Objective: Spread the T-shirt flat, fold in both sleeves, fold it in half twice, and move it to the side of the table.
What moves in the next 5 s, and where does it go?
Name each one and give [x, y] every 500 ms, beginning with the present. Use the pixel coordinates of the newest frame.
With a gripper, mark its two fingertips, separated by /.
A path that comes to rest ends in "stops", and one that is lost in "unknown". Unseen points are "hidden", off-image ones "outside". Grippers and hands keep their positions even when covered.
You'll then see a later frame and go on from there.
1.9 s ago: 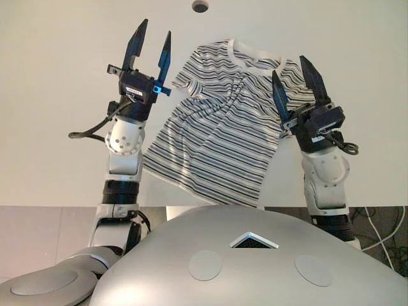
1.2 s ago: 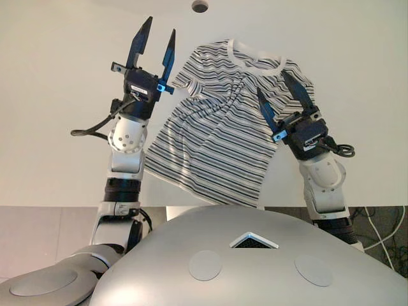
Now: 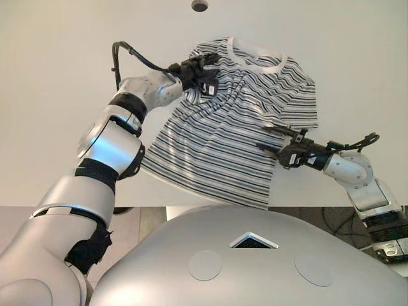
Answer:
striped T-shirt: [229, 122] [230, 122] [225, 118] [219, 117] [219, 117] [219, 117] [219, 117] [217, 117] [212, 116] [214, 117] [217, 118]
left gripper: [221, 56]/[219, 70] [204, 60]/[202, 73] [178, 59]/[180, 73] [148, 49]/[155, 61] [95, 48]/[113, 50] [120, 72]/[134, 72] [135, 83]/[143, 82] [134, 78]/[136, 79] [130, 78]/[132, 78] [146, 60]/[150, 61] [161, 42]/[168, 44]
right gripper: [256, 145]/[261, 128] [266, 145]/[270, 129] [267, 135]/[273, 119] [289, 119]/[300, 103] [361, 63]/[389, 52] [352, 71]/[379, 59] [341, 77]/[368, 65] [334, 80]/[360, 67] [332, 80]/[358, 66] [320, 76]/[340, 68] [307, 72]/[322, 70]

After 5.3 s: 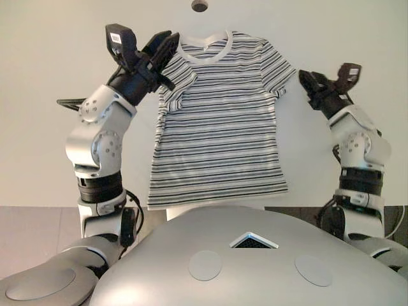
left gripper: [171, 31]/[178, 33] [174, 45]/[182, 47] [180, 43]/[188, 45] [185, 41]/[193, 43] [184, 56]/[191, 59] [160, 137]/[163, 145] [158, 188]/[157, 199] [170, 182]/[165, 193] [155, 207]/[144, 223] [158, 206]/[144, 222] [165, 201]/[157, 208]
right gripper: [300, 70]/[312, 71] [285, 66]/[289, 64] [266, 70]/[270, 68] [247, 74]/[251, 72] [246, 81]/[251, 78] [303, 112]/[310, 103] [300, 175]/[302, 162] [302, 174]/[304, 162] [295, 166]/[298, 154] [292, 162]/[295, 150] [292, 163]/[295, 151]

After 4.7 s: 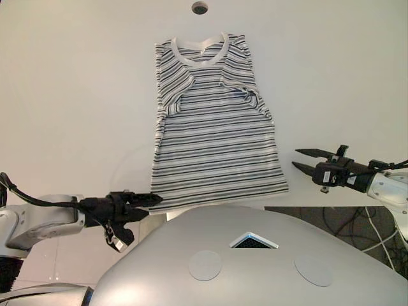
striped T-shirt: [214, 125] [214, 125] [214, 125] [214, 125] [215, 125] [222, 131] [219, 102] [220, 84] [226, 76] [245, 76] [265, 76]
left gripper: [163, 199]/[150, 213] [166, 202]/[163, 205] [165, 204]/[163, 205] [166, 204]/[165, 205] [168, 204]/[166, 205] [171, 186]/[170, 192] [142, 97]/[144, 104] [153, 43]/[156, 47] [163, 41]/[167, 47] [172, 33]/[180, 41] [182, 24]/[194, 35]
right gripper: [291, 162]/[295, 150] [293, 164]/[296, 152] [298, 194]/[297, 181] [288, 192]/[283, 178] [280, 187]/[279, 185] [295, 200]/[291, 196] [307, 108]/[306, 101] [285, 53]/[285, 47] [279, 46]/[281, 41] [284, 59]/[286, 53] [289, 71]/[290, 64]

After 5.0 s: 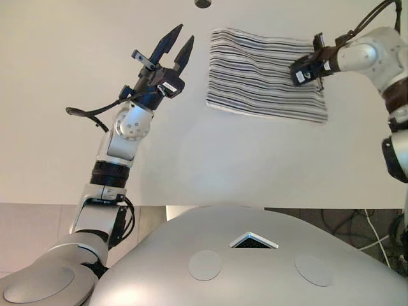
striped T-shirt: [265, 76] [241, 108] [236, 115] [236, 115] [236, 115] [236, 114] [236, 113] [235, 111] [223, 114] [219, 115] [220, 115]
left gripper: [182, 24]/[194, 35] [186, 30]/[195, 42] [197, 164]/[196, 173] [202, 166]/[199, 178] [207, 168]/[202, 183] [212, 166]/[206, 181] [217, 157]/[213, 167] [222, 148]/[219, 153] [194, 156]/[192, 159] [186, 159]/[183, 162] [187, 158]/[184, 161]
right gripper: [289, 71]/[290, 64] [237, 102]/[237, 95] [261, 78]/[264, 68] [275, 74]/[279, 64] [288, 69]/[293, 60] [299, 72]/[304, 64] [304, 88]/[309, 80] [309, 103]/[314, 95] [295, 128]/[295, 120] [272, 145]/[267, 138] [262, 151]/[258, 147]

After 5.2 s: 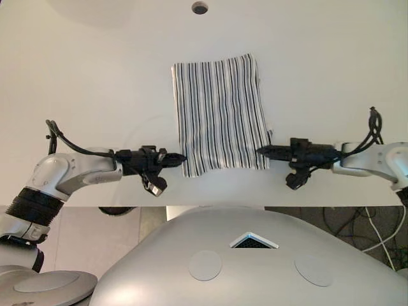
striped T-shirt: [220, 115] [220, 116] [222, 123] [224, 124] [220, 104] [218, 90] [220, 88] [224, 92] [228, 98] [231, 103] [233, 105]
left gripper: [187, 157]/[185, 160] [187, 158]/[184, 161] [190, 160]/[187, 163] [191, 138]/[189, 144] [182, 87]/[183, 93] [176, 54]/[180, 61] [176, 49]/[185, 62] [180, 49]/[193, 69] [186, 53]/[197, 73] [190, 55]/[201, 76] [193, 56]/[203, 77]
right gripper: [259, 153]/[256, 150] [264, 154]/[261, 152] [271, 157]/[268, 154] [275, 143]/[272, 139] [267, 104]/[264, 99] [267, 69]/[268, 62] [251, 72]/[257, 61] [222, 106]/[226, 93] [240, 119]/[241, 105] [252, 129]/[252, 114] [258, 133]/[258, 119]

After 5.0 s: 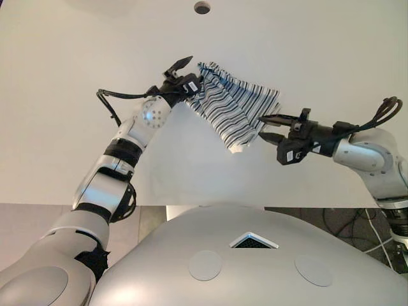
striped T-shirt: [233, 105] [233, 106] [234, 106] [234, 104] [237, 102] [242, 101] [253, 92] [266, 82] [287, 75] [320, 73] [353, 72]
left gripper: [193, 56]/[203, 77] [193, 57]/[203, 77] [194, 57]/[204, 78] [194, 57]/[204, 78] [194, 58]/[205, 77] [192, 59]/[206, 77] [170, 40]/[195, 51] [143, 15]/[181, 19] [126, 5]/[171, 6] [127, 16]/[167, 20] [127, 28]/[163, 34]
right gripper: [258, 133]/[258, 119] [252, 139]/[249, 127] [251, 131]/[247, 124] [262, 113]/[259, 109] [278, 100]/[277, 93] [287, 101]/[289, 87] [286, 87]/[290, 74] [282, 70]/[288, 61] [276, 59]/[285, 52] [267, 58]/[281, 51] [259, 57]/[277, 50]

